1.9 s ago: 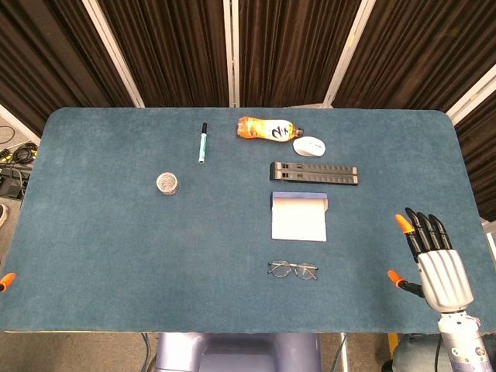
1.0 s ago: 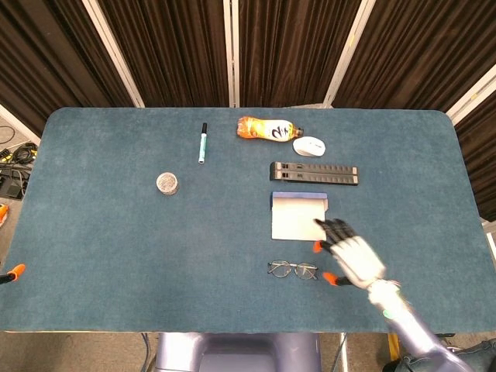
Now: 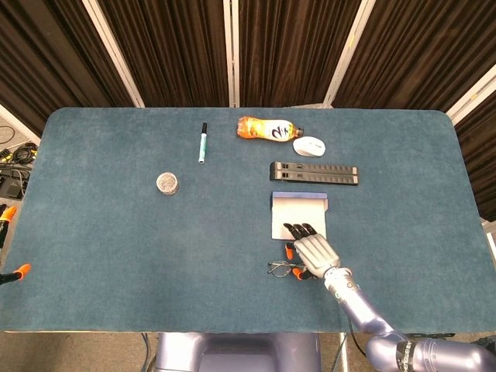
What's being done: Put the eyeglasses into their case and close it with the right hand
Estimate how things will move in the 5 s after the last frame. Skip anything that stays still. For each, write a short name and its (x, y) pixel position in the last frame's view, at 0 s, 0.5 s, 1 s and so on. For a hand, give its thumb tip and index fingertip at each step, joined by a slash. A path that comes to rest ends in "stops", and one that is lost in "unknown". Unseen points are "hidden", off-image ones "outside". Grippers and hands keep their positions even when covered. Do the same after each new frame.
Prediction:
thin-framed eyeglasses: (293, 270) (293, 270) (293, 270) (294, 270) (294, 263) (296, 234) (297, 213) (299, 208) (301, 207) (301, 207) (301, 203)
right robot hand: (294, 270)/(290, 257) (291, 270)/(288, 258) (291, 270)/(288, 259) (293, 268)/(292, 262) (294, 260)/(293, 256) (296, 233)/(296, 229) (296, 213)/(296, 209) (298, 207)/(298, 204) (302, 208)/(296, 175) (303, 215)/(293, 172) (305, 212)/(295, 166)

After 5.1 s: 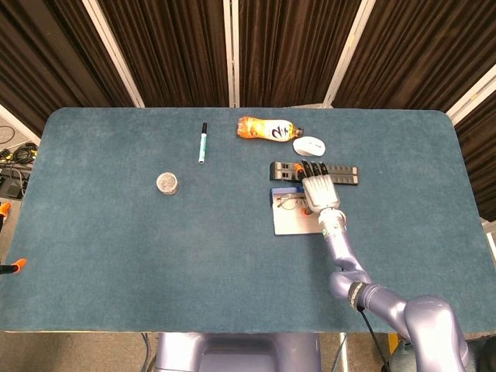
thin-framed eyeglasses: (301, 202) (301, 200) (301, 199) (301, 199) (301, 199) (301, 199) (301, 199) (301, 198) (301, 193) (301, 191) (301, 209)
blue glasses case with white lining: (299, 211) (299, 210) (299, 209) (299, 209) (299, 209) (299, 209) (299, 209) (299, 208) (299, 199) (299, 196) (299, 210)
right robot hand: (305, 211)/(296, 164) (304, 202)/(298, 155) (298, 206)/(290, 159) (301, 225)/(288, 182) (305, 236)/(291, 198) (302, 235)/(291, 200) (304, 234)/(294, 204) (303, 233)/(295, 209) (301, 221)/(295, 209) (302, 217)/(298, 207) (308, 220)/(304, 212)

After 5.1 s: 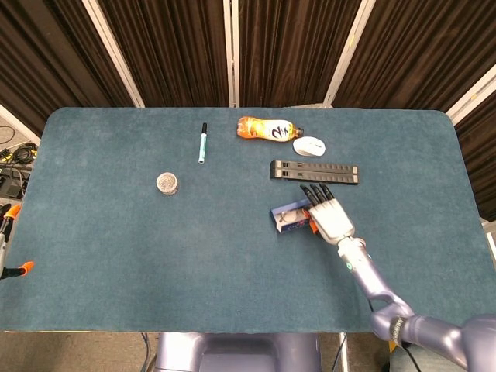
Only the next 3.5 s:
thin-framed eyeglasses: (301, 213) (310, 239) (307, 240) hidden hidden hidden hidden hidden
blue glasses case with white lining: (299, 214) (308, 241) (304, 241) (301, 241) (300, 240) (300, 240) (300, 240) (305, 243)
right robot hand: (310, 221)/(305, 214) (321, 247)/(312, 237) (315, 246)/(305, 235) (310, 243)/(294, 220) (311, 247)/(285, 209) (317, 257)/(287, 221) (312, 253)/(291, 229) (315, 254)/(289, 226)

